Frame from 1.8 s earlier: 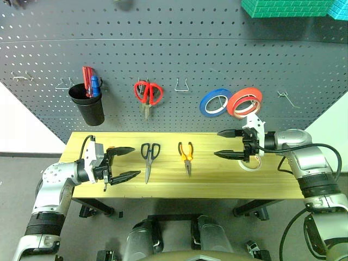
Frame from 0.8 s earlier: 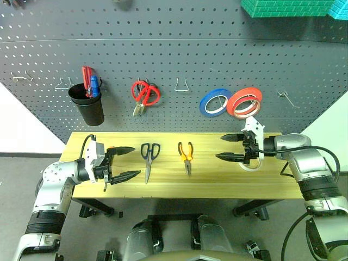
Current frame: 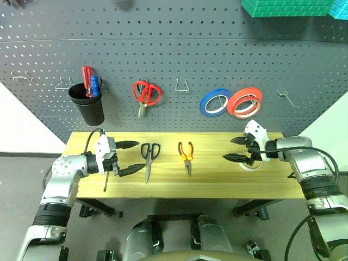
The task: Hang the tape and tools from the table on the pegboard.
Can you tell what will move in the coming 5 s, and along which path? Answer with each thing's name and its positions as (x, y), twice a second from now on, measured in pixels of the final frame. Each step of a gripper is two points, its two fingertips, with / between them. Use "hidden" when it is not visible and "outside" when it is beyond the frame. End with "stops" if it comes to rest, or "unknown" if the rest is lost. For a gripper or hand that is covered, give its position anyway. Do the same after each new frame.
white tape roll: (251, 162) (252, 153) (254, 147) (256, 144) (252, 144) (254, 139) (270, 118) (282, 96) (281, 96) (277, 97) (282, 96)
orange-handled pliers: (186, 158) (186, 151) (187, 145) (188, 142) (188, 142) (187, 143) (184, 149) (182, 155) stops
blue-handled scissors: (149, 160) (148, 153) (147, 149) (147, 146) (147, 145) (147, 147) (146, 153) (145, 159) stops
black and orange screwdriver: (108, 168) (106, 162) (103, 157) (102, 154) (103, 154) (103, 156) (103, 163) (103, 169) (104, 170) stops
left gripper: (140, 143)/(147, 164) (152, 138)/(161, 158) (171, 133)/(180, 153) (183, 129)/(192, 149) (185, 131)/(192, 152) (182, 130)/(188, 152) (172, 119)/(177, 144) (165, 107)/(172, 133) (170, 99)/(178, 125) (173, 93)/(183, 120) (175, 91)/(185, 117)
right gripper: (230, 141)/(222, 156) (239, 142)/(228, 156) (246, 139)/(236, 154) (247, 138)/(238, 153) (245, 142)/(240, 152) (249, 141)/(245, 147) (264, 124)/(258, 128) (274, 103)/(267, 108) (273, 103)/(266, 107) (270, 104)/(263, 108) (274, 102)/(268, 105)

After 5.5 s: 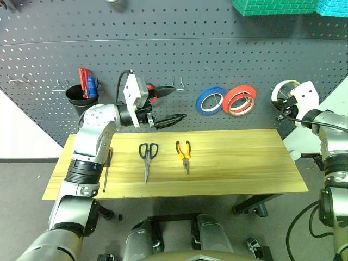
white tape roll: (287, 94) (276, 97) (273, 99) (271, 98) (281, 94) (293, 89) (306, 84) (310, 80) stops
orange-handled pliers: (184, 157) (184, 157) (185, 157) (184, 157) (186, 153) (189, 148) (192, 142) (192, 141) (190, 140) (190, 139) (192, 136)
blue-handled scissors: (147, 160) (147, 160) (148, 160) (147, 160) (148, 156) (150, 150) (152, 144) (151, 142) stops
black and orange screwdriver: (107, 169) (107, 169) (108, 169) (106, 170) (107, 165) (108, 158) (109, 152) (107, 150) (106, 150) stops
left gripper: (177, 89)/(188, 114) (179, 90)/(191, 114) (181, 94)/(192, 117) (176, 107)/(186, 128) (164, 116)/(175, 135) (150, 124)/(164, 140) (136, 132)/(152, 145) (139, 134)/(153, 149) (137, 136)/(149, 151) (134, 136)/(146, 153) (132, 137)/(143, 155)
right gripper: (278, 99)/(272, 102) (268, 98)/(263, 100) (272, 95)/(258, 105) (262, 106)/(249, 123) (244, 117)/(231, 131) (224, 126)/(210, 137) (204, 135)/(190, 142) (200, 135)/(185, 138) (197, 137)/(182, 138) (196, 136)/(182, 138) (197, 135)/(185, 138)

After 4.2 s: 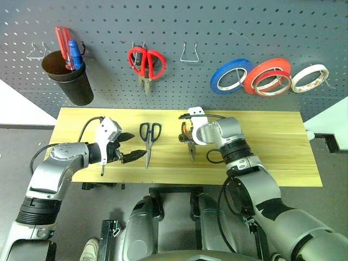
white tape roll: (310, 78) (310, 78) (310, 79) (309, 80) (294, 88) (279, 98) (262, 99) (262, 99) (262, 99) (269, 97) (269, 96)
orange-handled pliers: (190, 140) (191, 138) (192, 135) (189, 133) (183, 97) (173, 52) (167, 49) (156, 44) (152, 47) (156, 64) (161, 44)
blue-handled scissors: (149, 141) (149, 141) (149, 141) (149, 142) (148, 148) (145, 156) (137, 162) (139, 162) (139, 161) (140, 158) (140, 157)
black and orange screwdriver: (105, 150) (104, 150) (104, 150) (104, 150) (105, 156) (103, 163) (95, 173) (96, 171) (96, 171) (98, 166) (97, 166)
left gripper: (135, 136)/(147, 151) (133, 137)/(144, 154) (131, 137)/(142, 156) (128, 136)/(138, 157) (119, 112)/(130, 136) (109, 96)/(123, 119) (108, 96)/(125, 115) (104, 105)/(120, 123) (102, 104)/(121, 117) (104, 108)/(123, 122) (105, 109)/(123, 123)
right gripper: (196, 137)/(181, 138) (197, 136)/(183, 138) (197, 134)/(186, 138) (194, 131)/(184, 140) (190, 96)/(177, 106) (183, 53)/(165, 60) (174, 55)/(160, 55) (163, 50)/(148, 50) (158, 53)/(145, 53) (163, 70)/(151, 70) (165, 52)/(151, 51)

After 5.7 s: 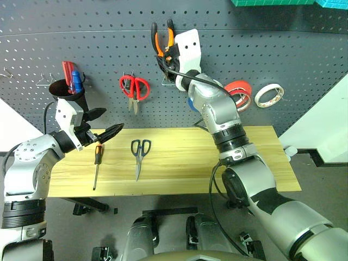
white tape roll: (269, 96) (270, 96) (270, 96) (271, 96) (276, 95) (284, 92) (293, 86) (301, 81) stops
orange-handled pliers: (165, 52) (168, 63) (171, 70) (175, 77) (178, 75) (182, 70) (185, 61) (189, 53) stops
blue-handled scissors: (140, 157) (140, 157) (140, 156) (140, 156) (142, 154) (144, 151) (144, 146) (144, 141) (144, 140) (142, 139) (136, 139)
black and orange screwdriver: (97, 166) (97, 166) (97, 166) (97, 166) (99, 163) (100, 159) (99, 154) (99, 149) stops
left gripper: (107, 109)/(125, 124) (107, 112)/(125, 126) (107, 115)/(125, 127) (107, 118)/(126, 129) (117, 134)/(136, 141) (125, 144)/(144, 148) (129, 145)/(146, 149) (132, 147)/(149, 150) (136, 146)/(148, 148) (139, 146)/(144, 147) (133, 146)/(137, 147)
right gripper: (170, 58)/(157, 58) (180, 59)/(166, 63) (190, 54)/(175, 63) (200, 49)/(184, 63) (191, 102)/(187, 122) (190, 127)/(190, 150) (194, 126)/(194, 148) (198, 125)/(197, 146) (198, 125)/(198, 146) (199, 125)/(198, 145) (199, 119)/(198, 140)

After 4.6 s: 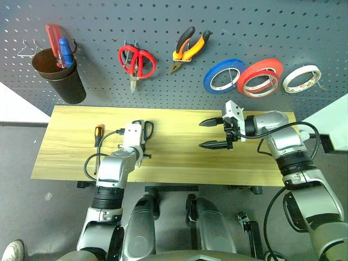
white tape roll: (302, 79) (303, 79) (298, 84) (293, 88) (288, 92) (284, 95) (282, 96) (281, 96) (280, 96) (280, 96) (277, 94)
orange-handled pliers: (188, 51) (190, 51) (189, 57) (188, 63) (187, 69) (186, 72) (185, 74) (184, 74) (183, 74) (182, 74) (180, 74)
blue-handled scissors: (141, 139) (134, 139) (130, 138) (126, 137) (123, 128) (115, 108) (119, 100) (131, 99) (138, 98) (139, 93) (137, 93)
black and orange screwdriver: (98, 148) (98, 148) (100, 151) (102, 154) (103, 157) (104, 158) (104, 159) (104, 159) stops
left gripper: (139, 146)/(144, 147) (131, 146)/(135, 147) (127, 146)/(132, 147) (124, 145)/(128, 147) (120, 139)/(126, 141) (113, 122)/(120, 125) (117, 113)/(123, 116) (126, 110)/(132, 113) (132, 108)/(137, 112) (136, 100)/(141, 103) (128, 98)/(144, 105)
right gripper: (199, 125)/(198, 145) (200, 117)/(198, 138) (200, 109)/(199, 131) (201, 101)/(201, 124) (202, 92)/(202, 116) (204, 87)/(204, 111) (205, 86)/(205, 109) (206, 86)/(204, 109) (207, 88)/(206, 111) stops

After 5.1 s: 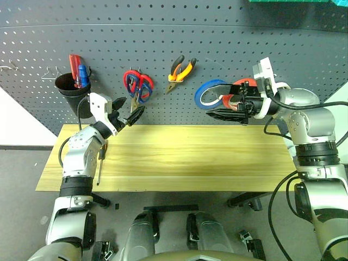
white tape roll: (276, 94) (277, 95) (283, 97) (300, 90) (310, 84) (309, 82) (308, 81) (308, 81) (305, 85) (298, 90) (293, 94)
orange-handled pliers: (179, 74) (180, 74) (186, 74) (194, 61) (198, 52) (196, 51) (194, 49) (194, 49) (195, 54) (193, 62) (192, 68)
blue-handled scissors: (136, 94) (140, 92) (147, 92) (148, 79) (146, 70) (143, 70) (140, 71) (142, 70) (145, 73) (147, 80) (149, 85)
black and orange screwdriver: (102, 162) (102, 161) (105, 158) (105, 149) (104, 144) (103, 146) (101, 149) (98, 154) (103, 151) (101, 111) (90, 71)
left gripper: (126, 98)/(145, 107) (106, 117)/(128, 125) (87, 146)/(108, 147) (88, 138)/(105, 139) (91, 136)/(107, 138) (93, 136)/(105, 138) (95, 136)/(103, 137) (95, 141)/(103, 142) (103, 135)/(112, 138) (100, 94)/(111, 99) (83, 53)/(99, 59)
right gripper: (207, 89)/(206, 113) (195, 105)/(196, 128) (170, 126)/(170, 148) (170, 128)/(167, 147) (175, 127)/(172, 145) (179, 126)/(175, 144) (182, 125)/(178, 142) (183, 118)/(180, 137) (183, 103)/(183, 125) (189, 82)/(190, 105) (194, 70)/(194, 94)

